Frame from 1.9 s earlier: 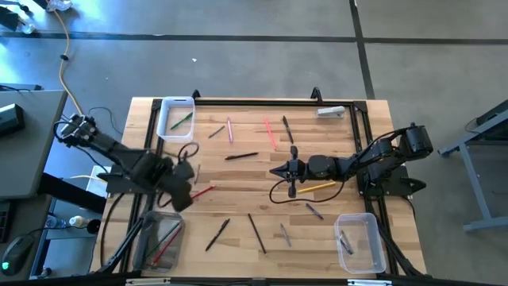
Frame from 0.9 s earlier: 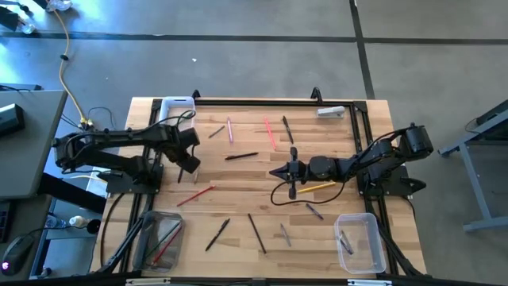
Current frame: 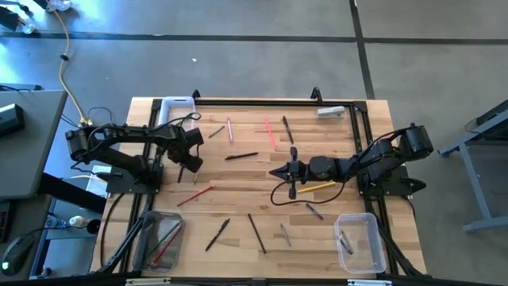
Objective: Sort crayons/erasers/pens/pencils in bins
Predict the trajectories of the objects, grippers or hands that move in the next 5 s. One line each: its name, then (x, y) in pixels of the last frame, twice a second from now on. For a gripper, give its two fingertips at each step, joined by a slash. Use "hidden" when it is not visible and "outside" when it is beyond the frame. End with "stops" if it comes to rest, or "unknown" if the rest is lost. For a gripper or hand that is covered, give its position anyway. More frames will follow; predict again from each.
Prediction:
short dark brown pen: (181, 173) (188, 166) (191, 156) (184, 135) (180, 123) (180, 124) (180, 127) (180, 129) (181, 130) stops
robot's left gripper: (183, 163)/(186, 165) (188, 162)/(189, 163) (200, 145)/(200, 145) (190, 119)/(191, 119) (187, 111)/(188, 112) (185, 114)/(186, 114) (185, 119)/(185, 119) (184, 122)/(185, 122) (184, 123)/(185, 124) (184, 123)/(186, 124) (183, 119)/(186, 121)

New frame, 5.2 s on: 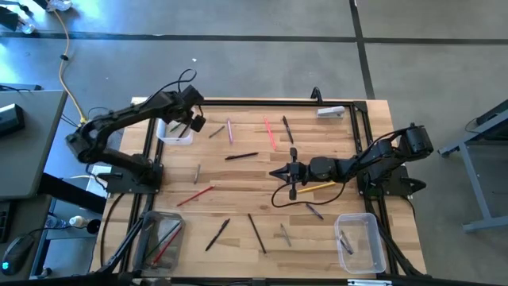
robot's left gripper: (185, 115)/(186, 115) (207, 124)/(207, 124) (225, 149)/(225, 150) (225, 157)/(225, 157) (222, 155)/(223, 156) (223, 156)/(223, 156) (223, 156)/(223, 156) (223, 156)/(223, 157) (223, 156)/(223, 156) (223, 156)/(223, 156) (221, 146)/(221, 147)
robot's right gripper: (269, 174)/(269, 174) (269, 174)/(269, 174) (269, 172)/(269, 172) (269, 168)/(269, 168) (264, 161)/(264, 161) (268, 148)/(273, 143) (275, 133)/(282, 129) (272, 139)/(281, 135) (273, 141)/(281, 137) (274, 142)/(280, 138) (277, 144)/(279, 143)

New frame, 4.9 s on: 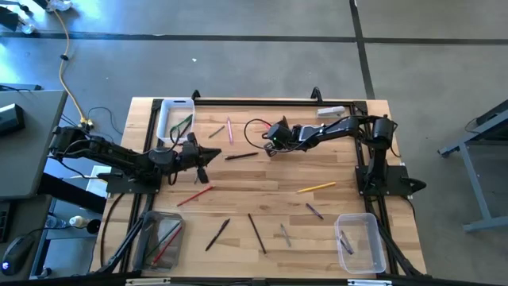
bright pink pen: (271, 133) (268, 142) (252, 151) (235, 152) (219, 154) (202, 155) (202, 155) (202, 156) (207, 159) (213, 163) (215, 164)
gray-brown crayon: (197, 173) (197, 173) (197, 173) hidden hidden hidden (183, 172) stops
robot's left gripper: (221, 150)/(222, 150) (221, 144)/(221, 144) (223, 148)/(223, 148) (223, 147)/(223, 150) (225, 161)/(226, 163) (205, 163)/(206, 164) (202, 158)/(207, 162) (202, 159)/(207, 163) (205, 166)/(209, 170) (207, 173)/(207, 173) (205, 172)/(205, 172)
robot's right gripper: (277, 143)/(279, 141) (274, 152)/(274, 152) (255, 157)/(255, 157) (246, 154)/(246, 154) (253, 160)/(253, 160) (270, 162)/(270, 162) (274, 160)/(274, 160) stops

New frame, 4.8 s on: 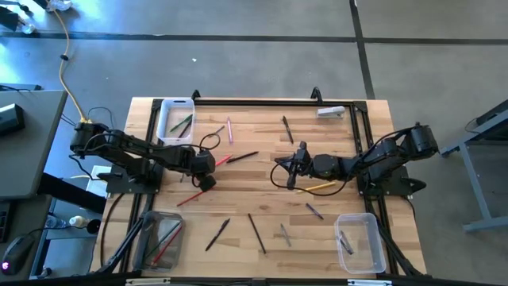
bright pink pen: (216, 164) (214, 164) (214, 164) (214, 165) (214, 165) (210, 167) (206, 168) (204, 176) (205, 194) (200, 180) (197, 181)
robot's left gripper: (206, 172)/(206, 172) (204, 171)/(204, 171) (203, 173)/(204, 173) (207, 167)/(210, 170) (207, 168)/(208, 170) (206, 169)/(206, 169) (206, 167)/(206, 167) (200, 182)/(200, 182) (203, 199)/(203, 199) (208, 204)/(208, 204) (215, 176)/(215, 177)

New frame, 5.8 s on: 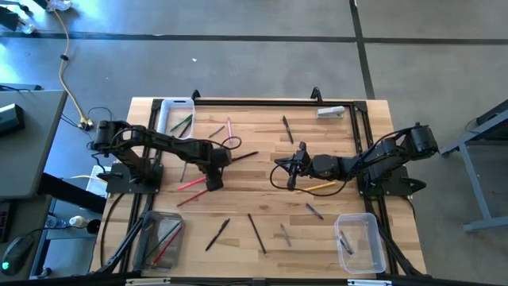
bright pink pen: (193, 183) (192, 182) (194, 183) (202, 193) (194, 211) (156, 241) (156, 244) (158, 247) (160, 251) stops
gray-brown crayon: (183, 172) (178, 164) (174, 155) (172, 150) hidden (172, 150) stops
robot's left gripper: (216, 171)/(217, 175) (216, 175)/(216, 175) (220, 175)/(220, 175) (230, 183)/(230, 183) (219, 197)/(219, 197) (184, 216)/(184, 216) (177, 218)/(177, 218) (173, 221)/(173, 221) (169, 222)/(171, 224) (174, 222)/(174, 224) (213, 206)/(213, 206)

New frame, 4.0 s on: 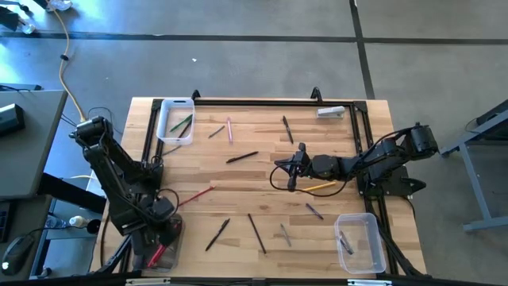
robot's left gripper: (169, 222)/(171, 224) (174, 222)/(174, 224) (213, 206)/(213, 206) (224, 173)/(224, 173) (226, 168)/(226, 168) stops
robot's right gripper: (274, 163)/(274, 163) (274, 163)/(274, 163) (275, 165)/(275, 165) (279, 176)/(279, 176) (303, 205)/(305, 202) (310, 210)/(315, 204) (310, 211)/(313, 208) (310, 212)/(310, 212) (317, 221)/(318, 221) (352, 230)/(353, 230) (348, 232)/(349, 232)

